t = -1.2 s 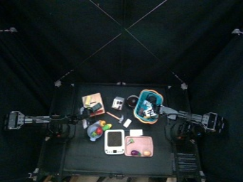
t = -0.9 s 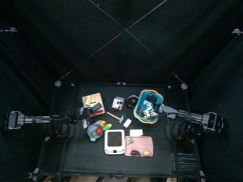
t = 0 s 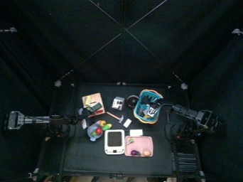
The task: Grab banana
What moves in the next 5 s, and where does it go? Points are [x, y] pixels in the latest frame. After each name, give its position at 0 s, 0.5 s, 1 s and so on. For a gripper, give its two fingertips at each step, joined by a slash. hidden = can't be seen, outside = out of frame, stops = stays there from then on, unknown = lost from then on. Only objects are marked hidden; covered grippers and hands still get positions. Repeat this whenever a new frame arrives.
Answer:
robot's right gripper: [148, 115]/[151, 108] [147, 119]/[150, 112] [146, 120]/[148, 113] [145, 119]/[147, 112] [145, 119]/[148, 112] [146, 118]/[148, 112] [145, 117]/[147, 111] [146, 119]/[148, 113] [146, 119]/[148, 114] [145, 116]/[147, 112] [146, 114]/[149, 110]

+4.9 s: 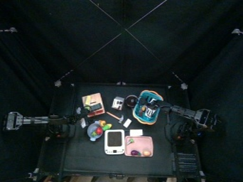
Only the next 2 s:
robot's right gripper: [146, 114]/[148, 110] [145, 116]/[149, 113] [149, 118]/[154, 117] [149, 114]/[154, 113] [150, 114]/[155, 113]

